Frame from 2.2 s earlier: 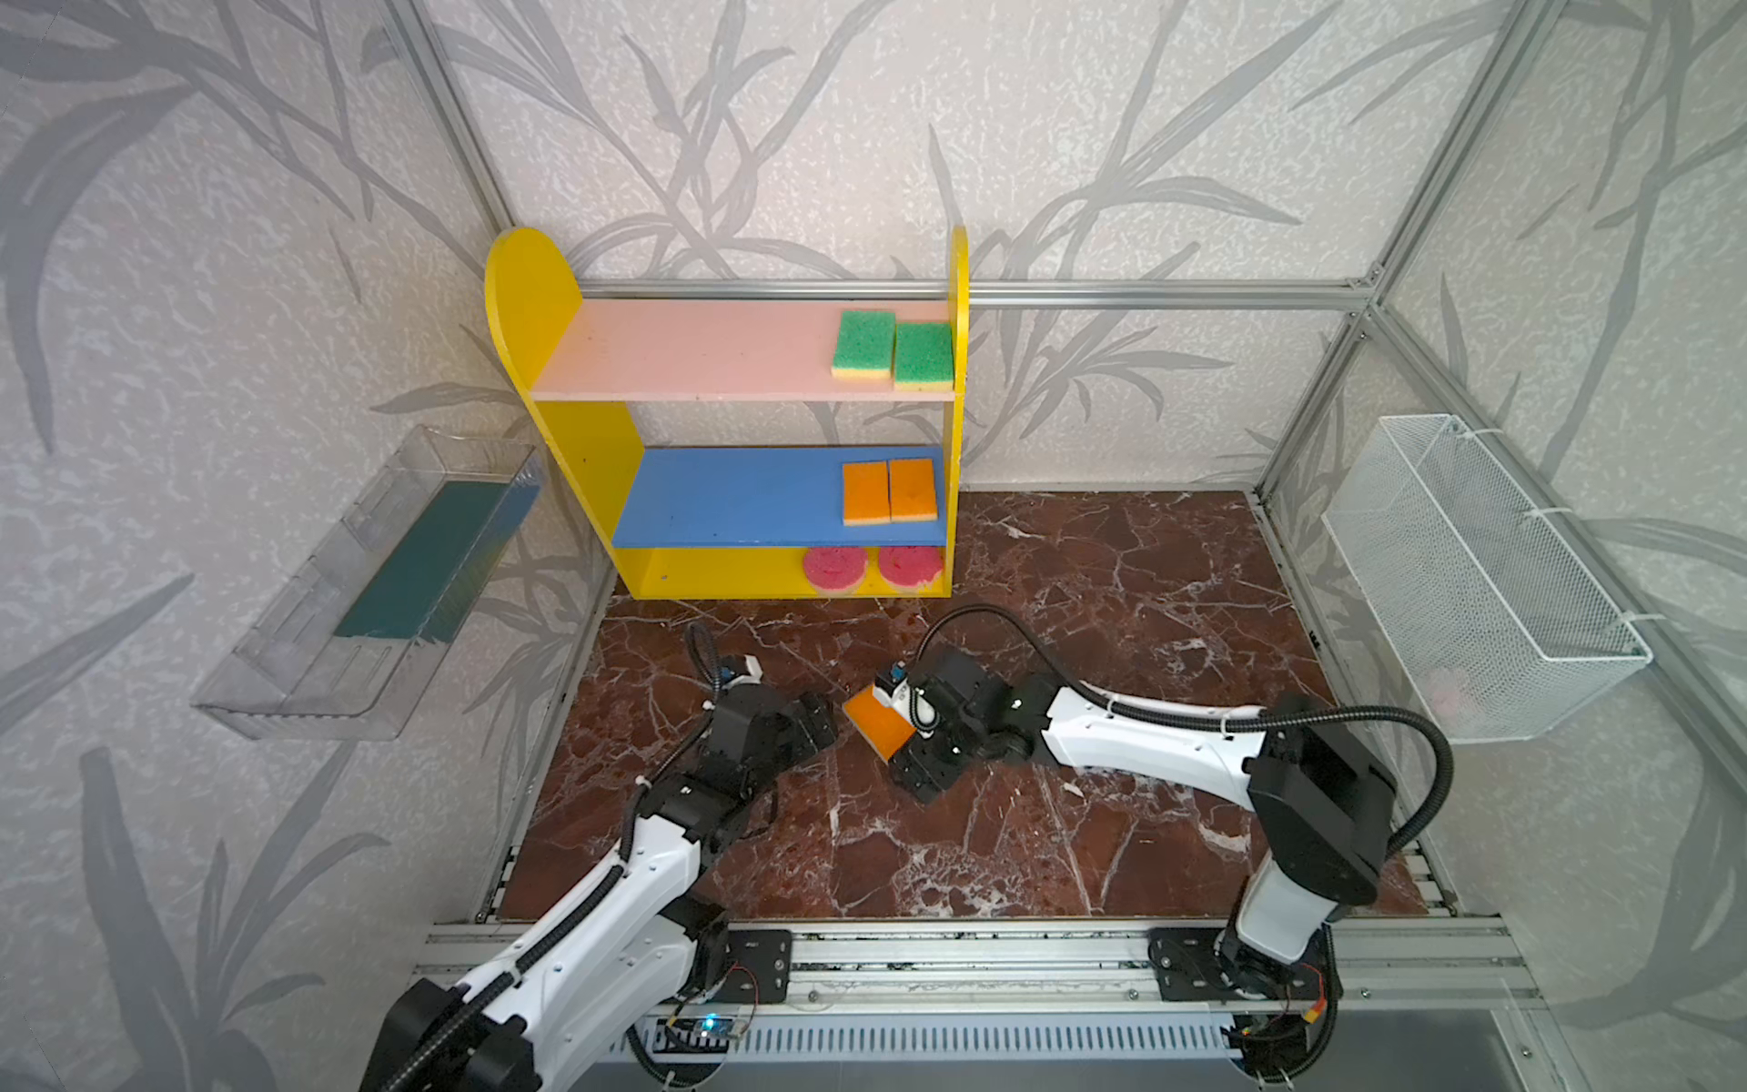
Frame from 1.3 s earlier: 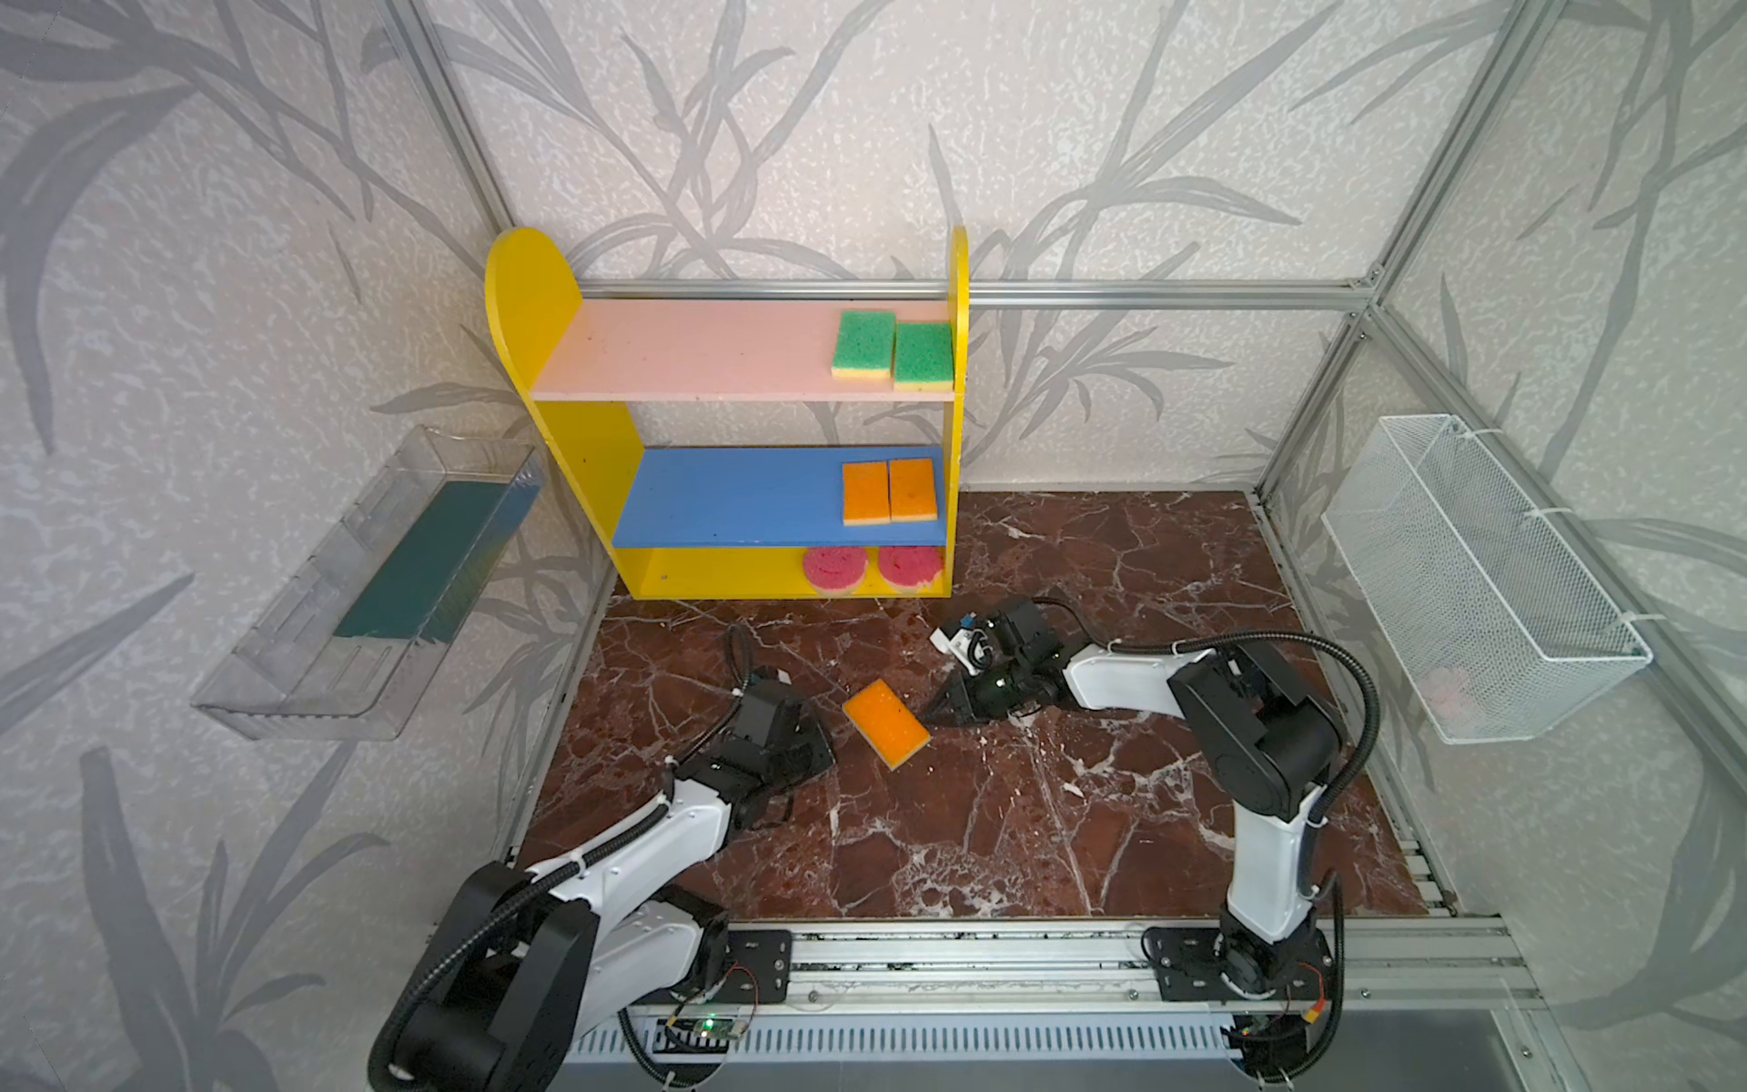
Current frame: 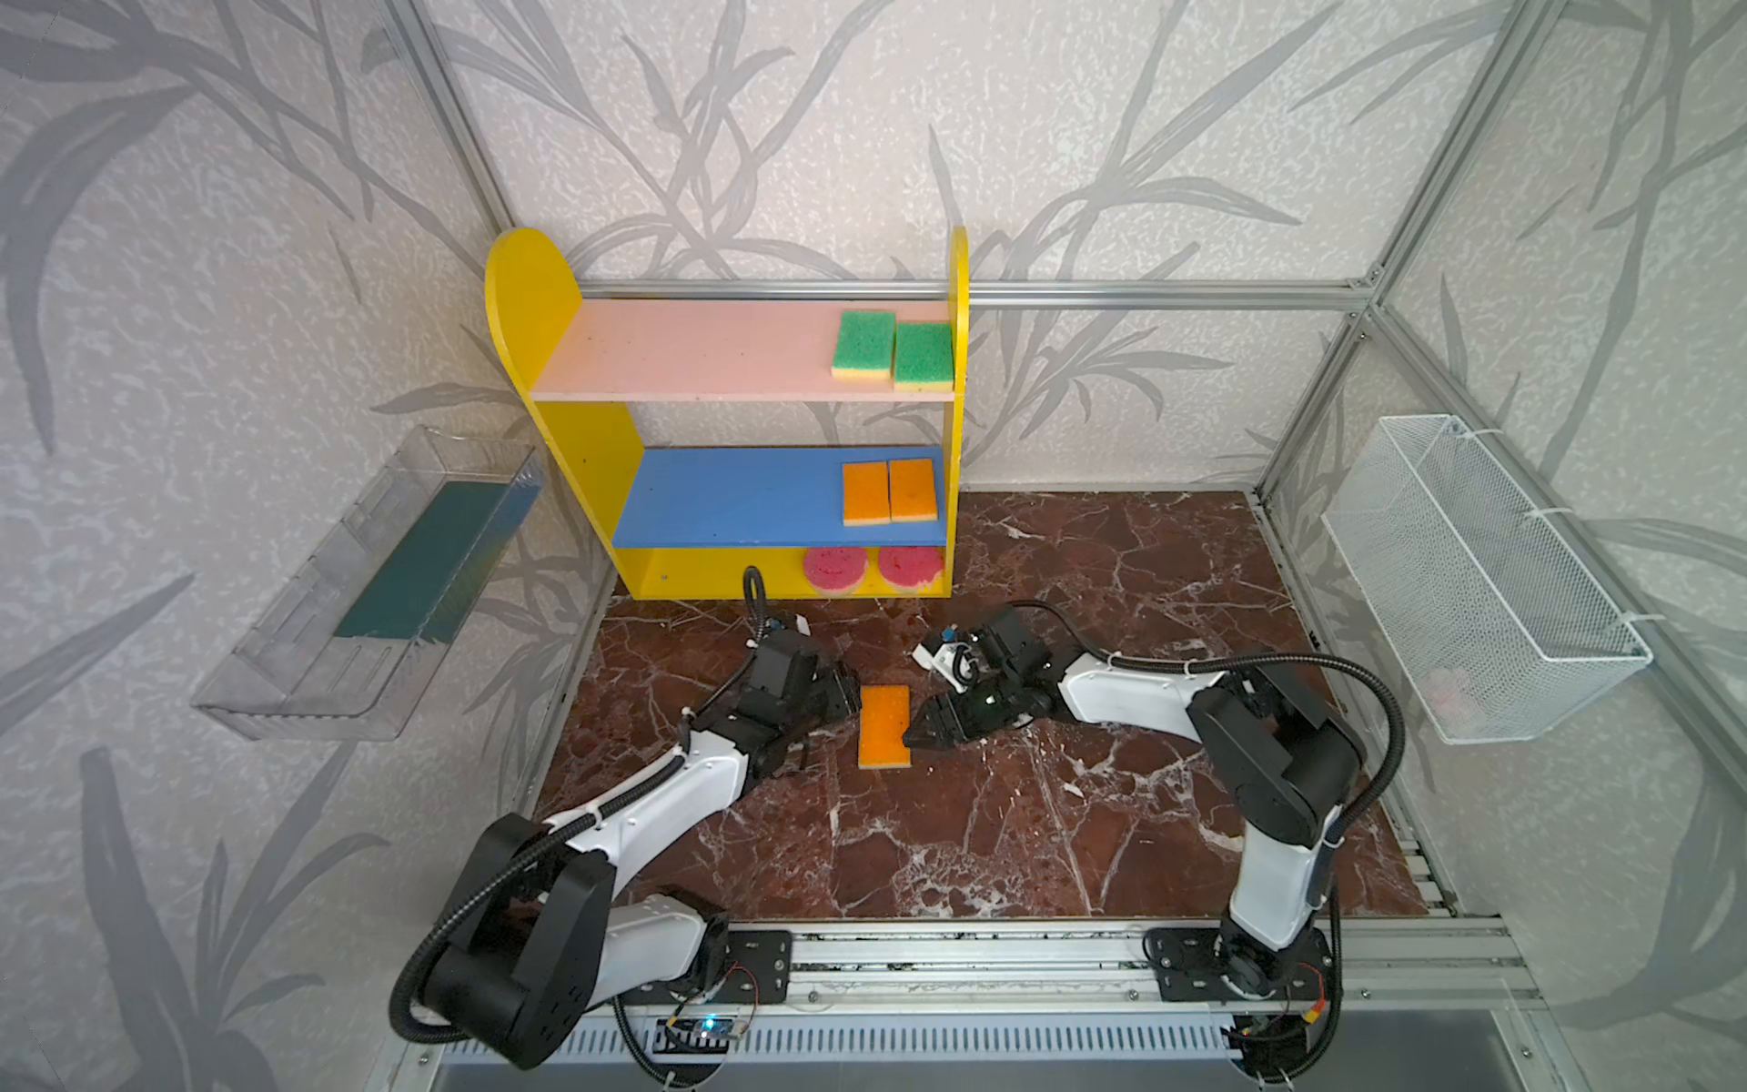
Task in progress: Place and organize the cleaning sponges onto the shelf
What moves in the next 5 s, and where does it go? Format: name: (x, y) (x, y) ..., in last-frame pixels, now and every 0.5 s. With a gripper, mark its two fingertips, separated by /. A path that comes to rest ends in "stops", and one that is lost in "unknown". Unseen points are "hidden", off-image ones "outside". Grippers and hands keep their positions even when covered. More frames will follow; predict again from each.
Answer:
orange sponge: (884, 726) (886, 726) (887, 726) (890, 726) hidden hidden hidden hidden hidden hidden (813, 497)
robot's left gripper: (825, 690)/(860, 678) (844, 720)/(895, 713) (861, 726)/(913, 722) (859, 733)/(914, 731) (866, 742)/(922, 739) (868, 742)/(921, 739) (873, 749)/(928, 746) (878, 753)/(920, 750) (846, 709)/(888, 703) (793, 606)/(831, 595) (791, 520)/(827, 512)
robot's right gripper: (905, 741)/(927, 735) (958, 713)/(1000, 709) (994, 698)/(1041, 696) stops

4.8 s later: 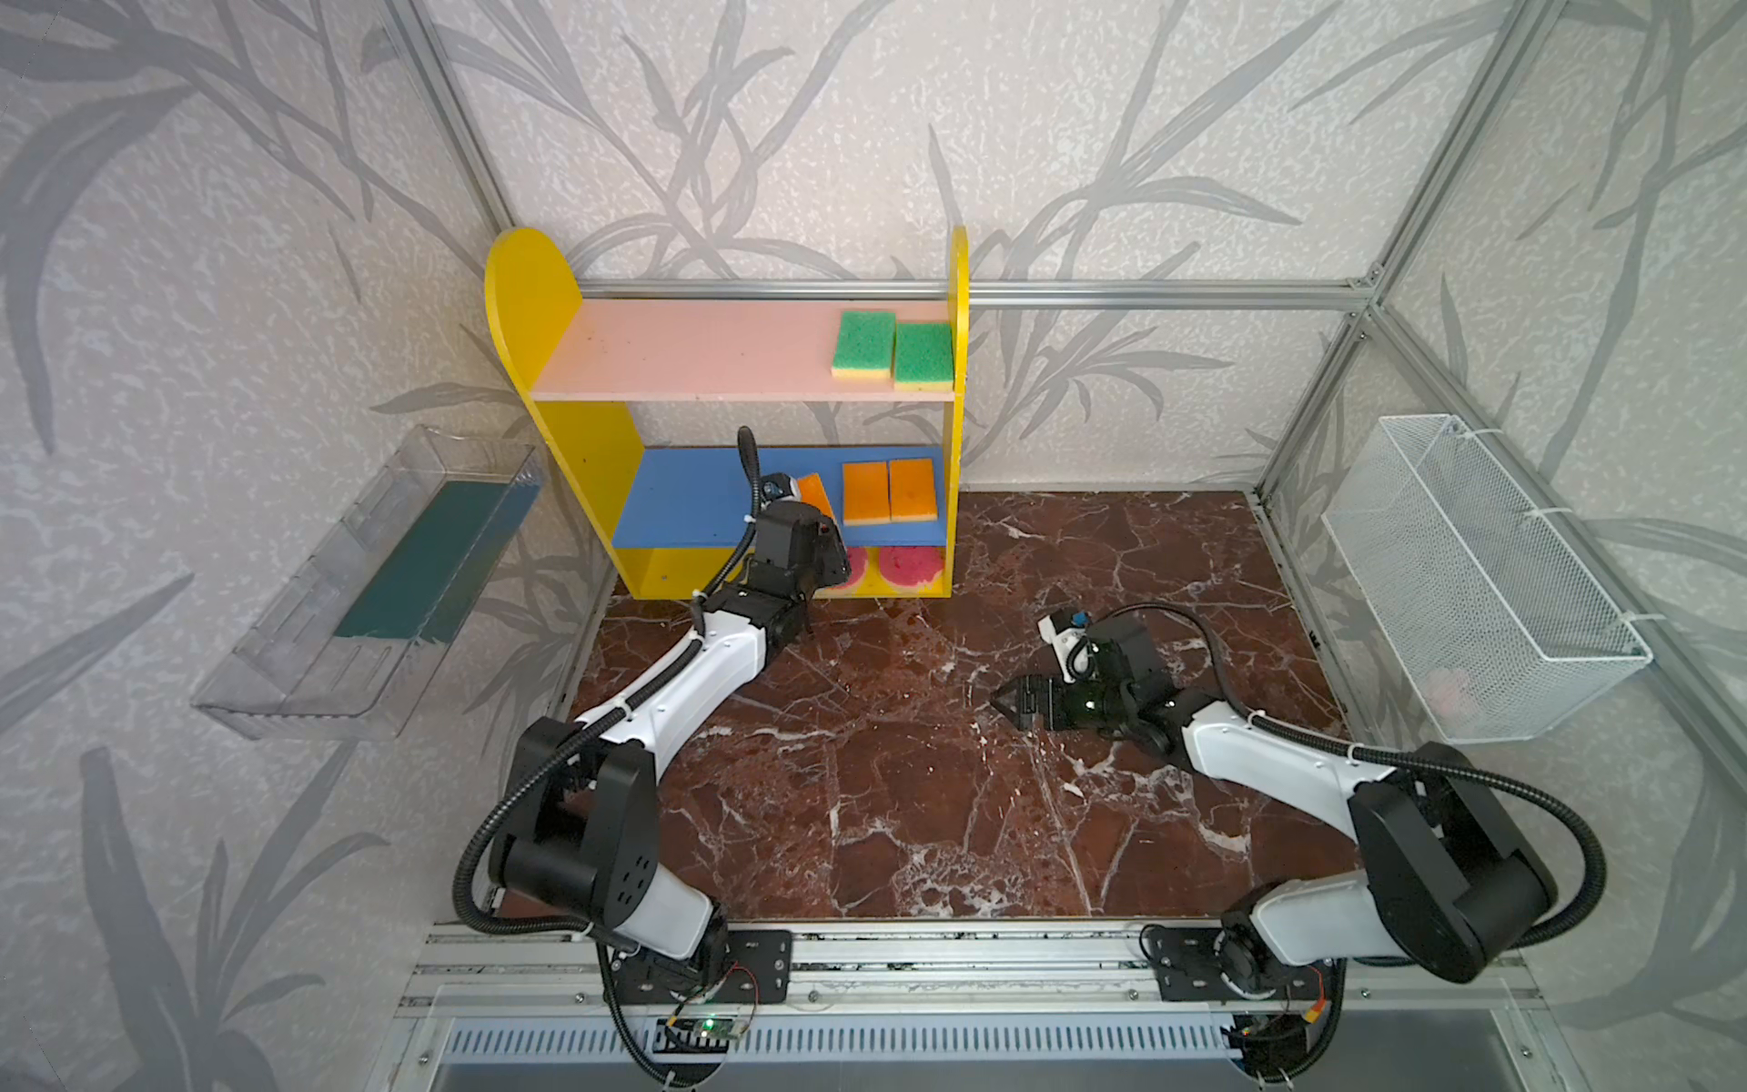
orange sponge: (813, 505) (812, 484) (803, 471) (813, 492) (812, 493) (811, 494) (811, 494) (811, 494) (819, 494) stops
robot's left gripper: (797, 544)/(834, 535) (794, 511)/(829, 505) (789, 501)/(824, 496) (787, 512)/(833, 507) (779, 516)/(826, 509) (764, 503)/(787, 495) (761, 504)/(789, 490) (776, 494)/(801, 481) (798, 494)/(822, 482) (816, 490)/(840, 478) (803, 492)/(837, 475)

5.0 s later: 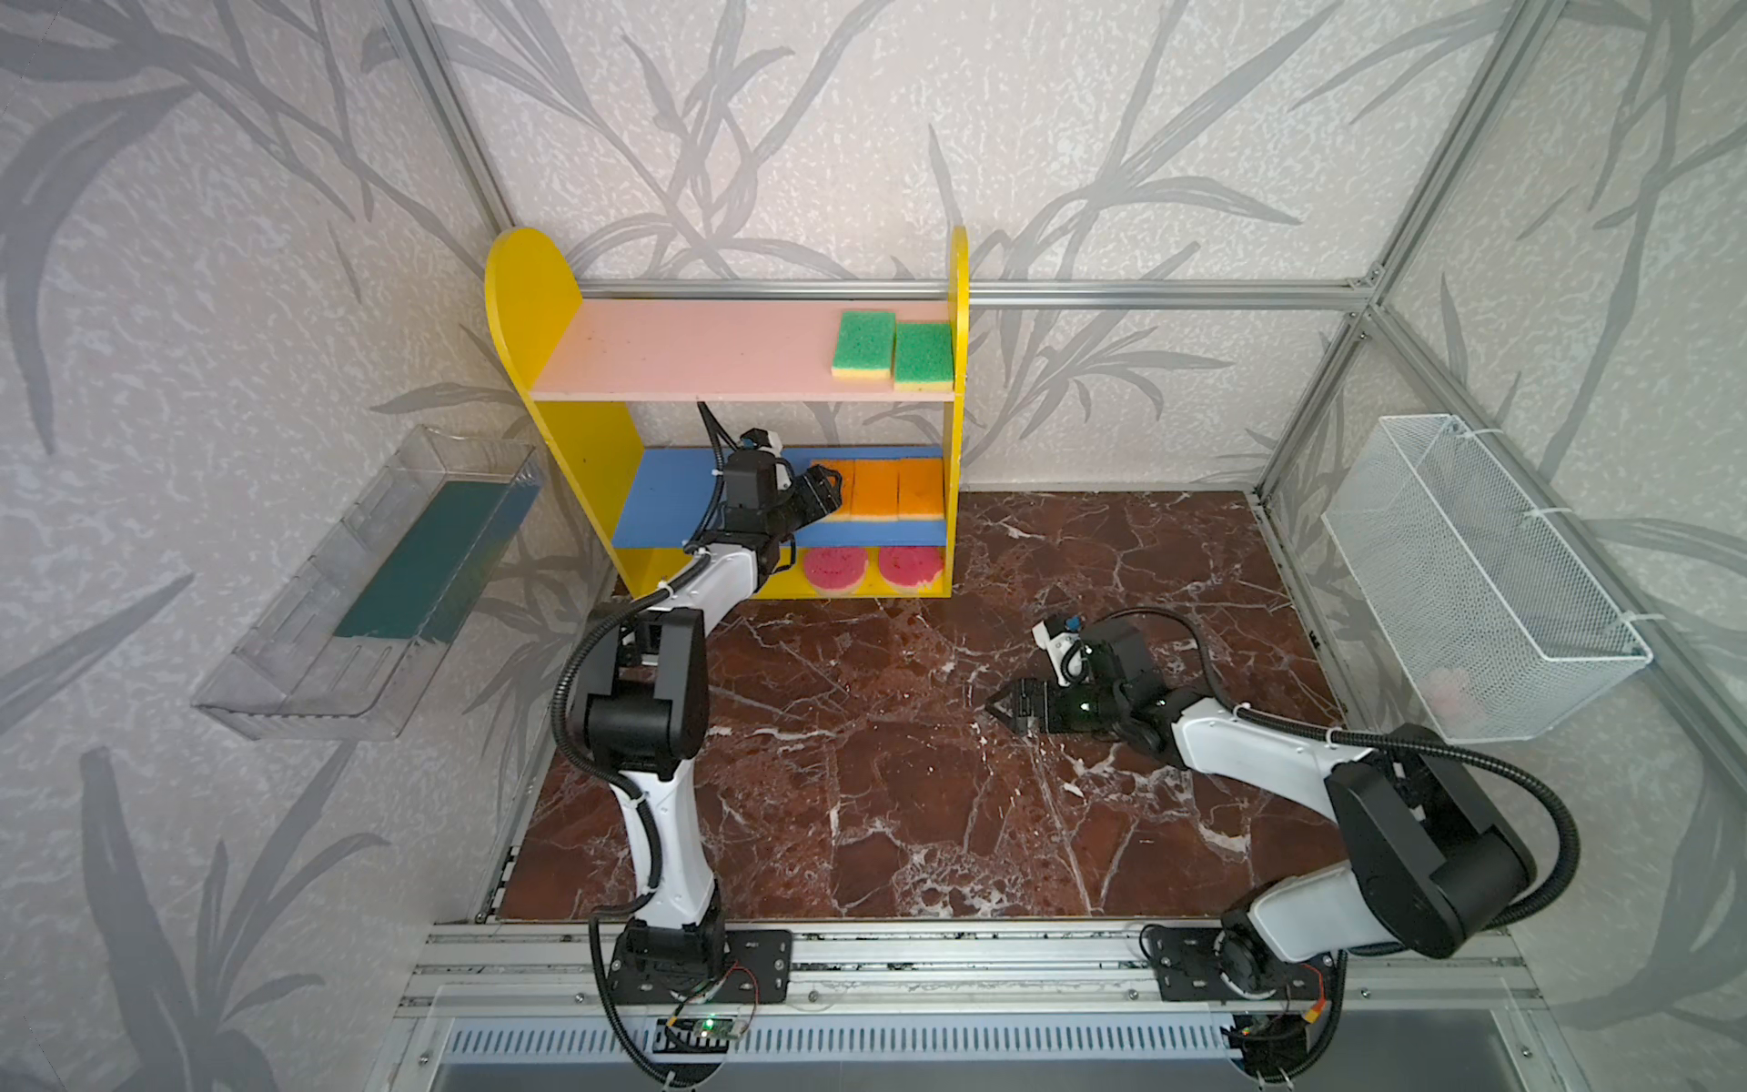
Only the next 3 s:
robot's left gripper: (803, 492)/(837, 475) (776, 523)/(816, 504) (720, 618)/(770, 594) (675, 653)/(742, 633) stops
robot's right gripper: (989, 705)/(1033, 705) (992, 697)/(1037, 695) (1034, 667)/(1089, 658) (1115, 660)/(1184, 656) (1140, 669)/(1210, 670) (1134, 635)/(1204, 633) (1129, 616)/(1193, 609)

